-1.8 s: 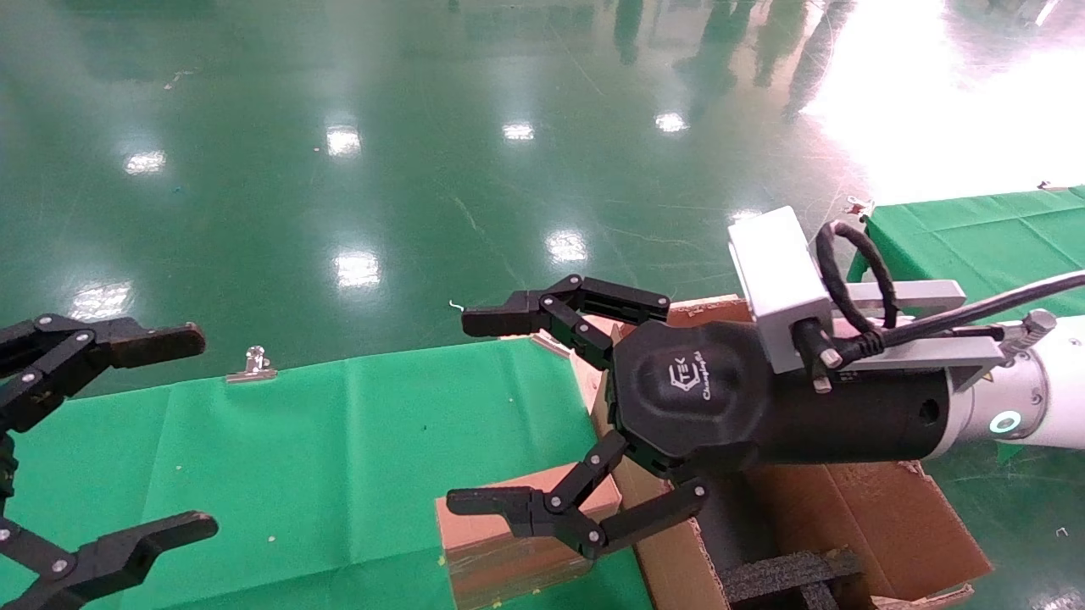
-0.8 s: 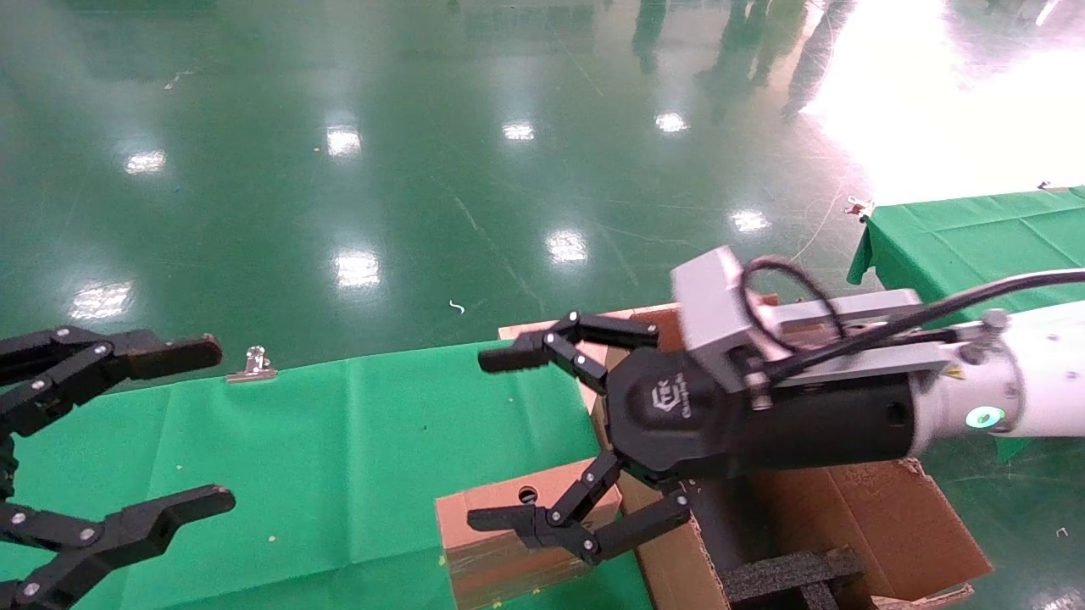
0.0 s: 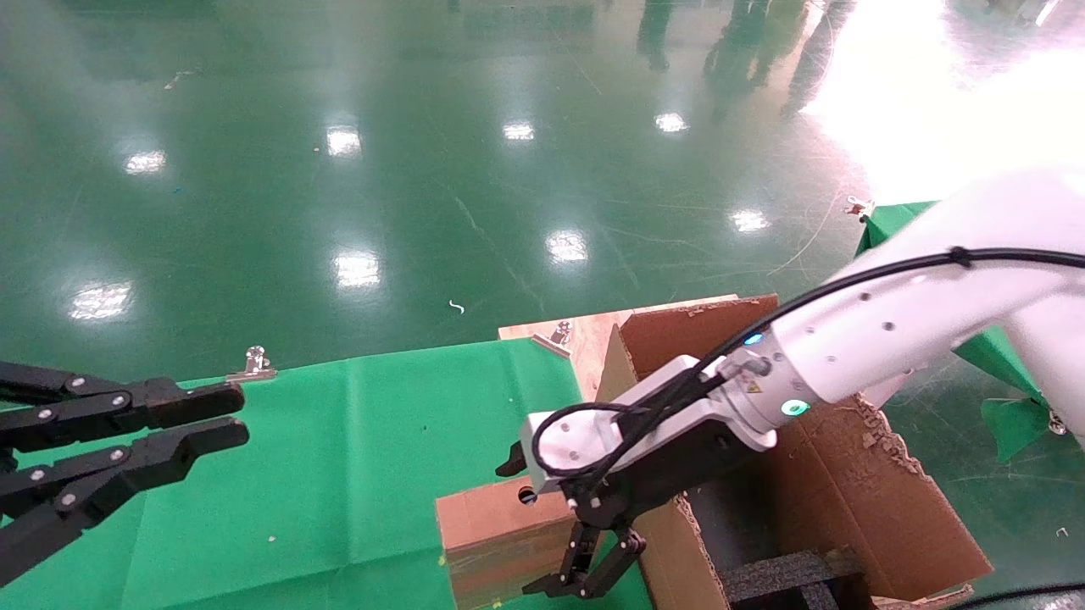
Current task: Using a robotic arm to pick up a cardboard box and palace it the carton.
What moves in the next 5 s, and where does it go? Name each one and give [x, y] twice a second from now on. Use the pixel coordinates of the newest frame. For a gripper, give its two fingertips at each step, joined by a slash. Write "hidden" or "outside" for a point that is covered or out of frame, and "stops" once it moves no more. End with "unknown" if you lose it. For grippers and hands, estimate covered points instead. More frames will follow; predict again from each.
small brown cardboard box: [526, 535] [526, 535] [526, 535] [526, 538] [527, 542] [516, 507] [486, 369] [552, 311] [724, 332] [849, 385] [887, 409]
robot's left gripper: [116, 461]/[113, 419] [117, 444]/[117, 434] [117, 444]/[117, 434] [116, 462]/[112, 418] [102, 503]/[94, 390] [80, 536]/[72, 373] [74, 545]/[66, 370] stops
robot's right gripper: [535, 578]/[510, 487] [555, 559]/[522, 480] [563, 561]/[526, 486] [559, 559]/[526, 492] [548, 548]/[529, 507] [525, 489]/[515, 464] [501, 329]/[491, 302] [559, 290]/[551, 264] [753, 313]/[748, 288] [864, 372]/[866, 349] [892, 394]/[905, 379]

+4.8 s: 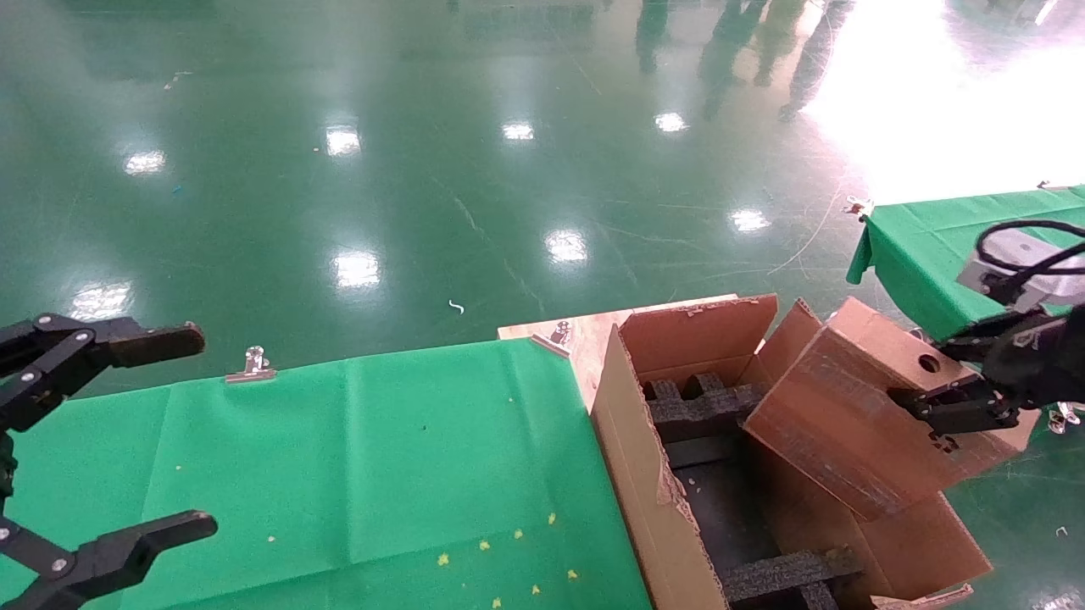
small brown cardboard box: [887, 408] [887, 410] [887, 415] [887, 419] [877, 425] [865, 431] [853, 437] [856, 437] [848, 445] [832, 457] [822, 466]
robot's right gripper: [888, 391]/[897, 373] [892, 394]/[907, 382] [890, 395]/[905, 384] [892, 401]/[910, 393] [878, 413]/[895, 407] [848, 428]/[865, 423] [855, 410]/[873, 405] [862, 406]/[880, 401] [851, 421]/[868, 416] [837, 437]/[851, 432] [827, 451]/[840, 446]

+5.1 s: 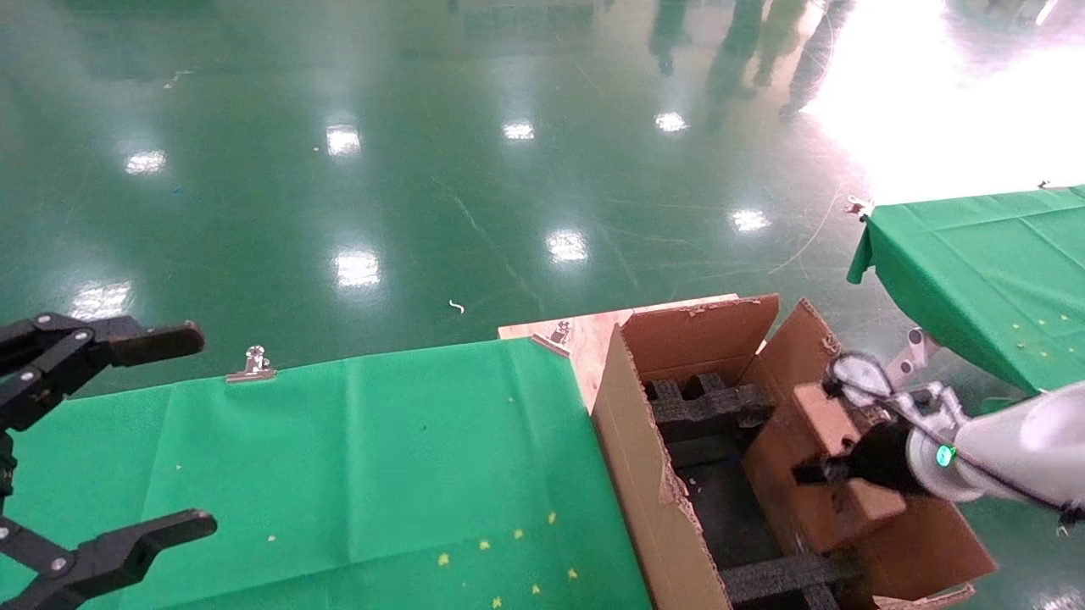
small brown cardboard box: [820, 468] [819, 472] [817, 476] [815, 480] [796, 484] [777, 489] stops
robot's right gripper: [826, 453]/[840, 448] [827, 464]/[839, 459] [820, 476]/[832, 470] [817, 474]/[835, 466] [803, 452]/[842, 437] [740, 350]/[794, 335] [689, 231]/[748, 230] [661, 230]/[719, 235] [591, 287]/[646, 276] [510, 355]/[557, 320] [450, 419]/[483, 346]

